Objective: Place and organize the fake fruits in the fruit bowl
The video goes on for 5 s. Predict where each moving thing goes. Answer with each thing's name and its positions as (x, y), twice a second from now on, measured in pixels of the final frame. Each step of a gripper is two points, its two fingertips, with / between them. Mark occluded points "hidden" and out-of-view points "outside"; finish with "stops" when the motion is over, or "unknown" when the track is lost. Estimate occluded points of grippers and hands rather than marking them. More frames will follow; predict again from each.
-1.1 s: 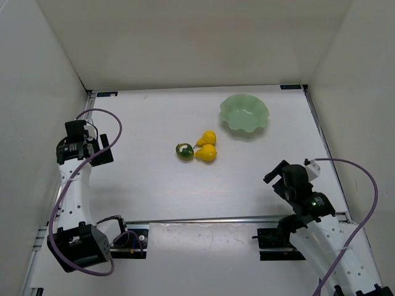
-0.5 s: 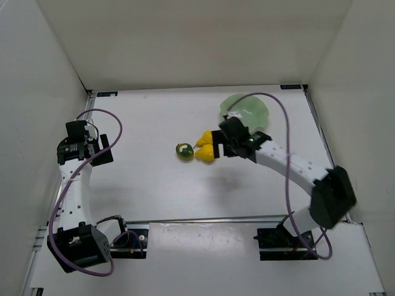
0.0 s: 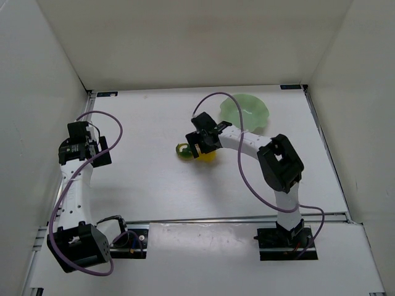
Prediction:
yellow pear: (206, 153) (212, 158) (240, 115) (249, 112) (250, 112) (250, 112) (250, 112) (250, 112) hidden (250, 112) (250, 112)
yellow pear: hidden (207, 139) (207, 139) hidden hidden (207, 139) (207, 139) (207, 139) (207, 139) (208, 140) (218, 132)
green mango-like fruit: (185, 151) (185, 151) (185, 151) (185, 151) (183, 148) hidden hidden (235, 113) hidden hidden hidden
robot's left gripper: (81, 167)/(104, 162) (85, 165)/(108, 163) (125, 143)/(143, 155) (181, 141)/(188, 159) (185, 144)/(188, 154) (200, 112)/(205, 123) (231, 96)/(240, 109) (218, 83)/(234, 96) (123, 109)/(144, 115) (107, 141)/(128, 144) (108, 143)/(129, 146)
robot's right gripper: (196, 155)/(213, 148) (205, 155)/(215, 151) (235, 98)/(254, 104) (248, 114)/(268, 120) (248, 125)/(268, 132) (254, 127)/(272, 138) (282, 125)/(300, 141) (273, 130)/(292, 143) (211, 128)/(228, 137) (205, 136)/(218, 149) (207, 140)/(218, 147)

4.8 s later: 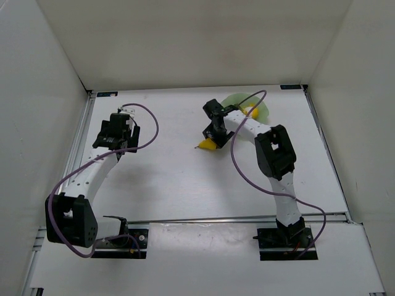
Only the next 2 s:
yellow pear: (209, 142) (231, 114) (241, 114) (244, 121) (244, 121)
robot's left gripper: (108, 142)/(129, 145) (106, 145)/(127, 148) (102, 145)/(123, 148) (89, 150)/(111, 150) (85, 159)/(107, 157)
robot's right gripper: (208, 139)/(217, 147) (226, 106)/(238, 113) (244, 106)/(262, 115) (291, 132)/(308, 147) (286, 151)/(302, 167)

